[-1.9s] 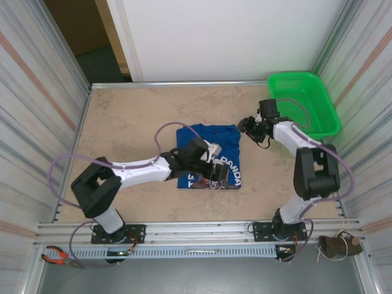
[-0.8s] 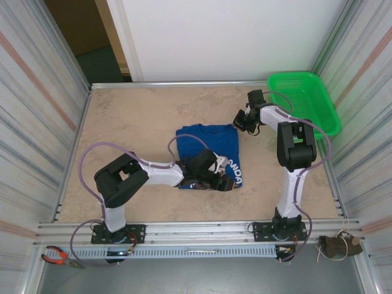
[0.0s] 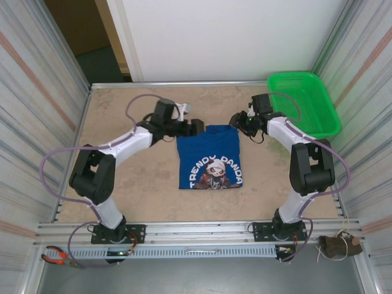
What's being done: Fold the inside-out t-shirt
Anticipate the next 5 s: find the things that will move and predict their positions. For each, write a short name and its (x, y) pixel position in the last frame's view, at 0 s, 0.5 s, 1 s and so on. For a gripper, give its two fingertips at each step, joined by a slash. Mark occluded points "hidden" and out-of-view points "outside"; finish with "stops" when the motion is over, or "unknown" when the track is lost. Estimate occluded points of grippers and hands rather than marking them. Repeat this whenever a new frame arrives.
robot's left gripper: (195, 131)/(206, 129) (186, 137)/(197, 135) (181, 123)/(193, 121) (167, 127)/(179, 122) (175, 134)/(187, 128) (183, 134)/(194, 129) (184, 134)/(194, 130) (185, 135)/(194, 131) (188, 136)/(197, 132) (189, 137)/(190, 136) (187, 126)/(187, 126)
robot's right gripper: (231, 123)/(238, 128) (227, 137)/(233, 141) (228, 130)/(239, 136) (234, 129)/(247, 137) (231, 132)/(242, 139) (225, 132)/(235, 138) (225, 132)/(234, 138) (223, 131)/(231, 137) (223, 130)/(230, 136) (226, 134)/(227, 134) (228, 128)/(228, 129)

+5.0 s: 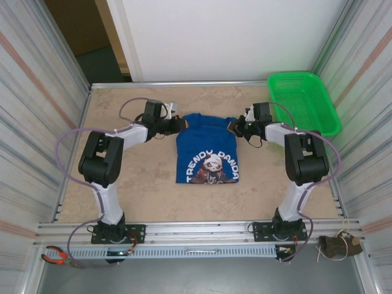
blue panda t-shirt: (208, 150) (205, 140) (207, 96) (208, 141) (209, 141) (210, 138) (213, 136) (214, 136) (214, 136) (209, 140) (208, 140)
robot's left gripper: (187, 126)/(187, 126) (186, 114)/(187, 114) (184, 80)/(184, 80) (183, 142)/(184, 142) (186, 129)/(186, 129) (187, 129)/(187, 129) (188, 126)/(194, 126) (177, 112)/(193, 111) (197, 136)/(209, 131) (190, 133)/(203, 128) (185, 121)/(199, 125)
robot's right gripper: (228, 128)/(228, 128) (228, 118)/(228, 119) (233, 86)/(233, 86) (230, 145)/(230, 145) (234, 135)/(235, 135) (235, 133)/(236, 133) (237, 130)/(242, 133) (243, 122)/(247, 125) (230, 140)/(230, 141) (234, 133)/(238, 137) (237, 124)/(244, 128)

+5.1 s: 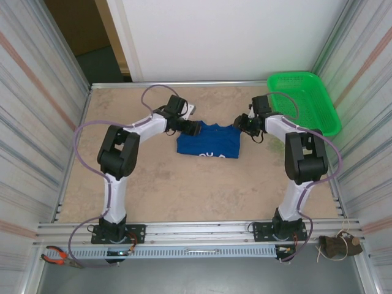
blue panda t-shirt: (208, 140) (209, 140) (209, 140) (209, 140) (209, 140) (209, 140) (209, 140) (209, 140) (204, 137) (186, 132) (160, 127)
robot's left gripper: (185, 125)/(197, 130) (192, 123)/(192, 123) (184, 119)/(198, 120) (182, 127)/(193, 123) (194, 137)/(204, 132) (183, 129)/(194, 124) (174, 134)/(187, 129) (189, 138)/(200, 134) (195, 134)/(196, 134) (157, 118)/(158, 118) (124, 114)/(126, 114)
robot's right gripper: (235, 126)/(242, 129) (237, 126)/(237, 126) (234, 123)/(241, 127) (222, 135)/(227, 138) (212, 141)/(216, 144) (221, 130)/(225, 133) (226, 136)/(230, 138) (226, 138)/(229, 140) (226, 137)/(229, 140) (233, 118)/(241, 123) (240, 144)/(249, 149)

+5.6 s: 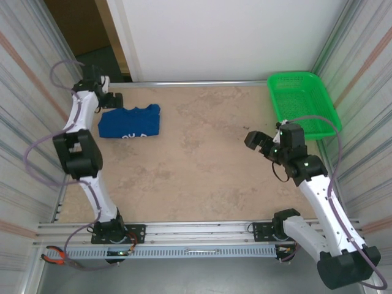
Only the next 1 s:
robot's left gripper: (97, 104)/(118, 103) (111, 129)/(135, 128) (118, 143)/(139, 143)
robot's right gripper: (249, 138)/(267, 148) (281, 135)/(303, 145) (272, 142)/(292, 147)

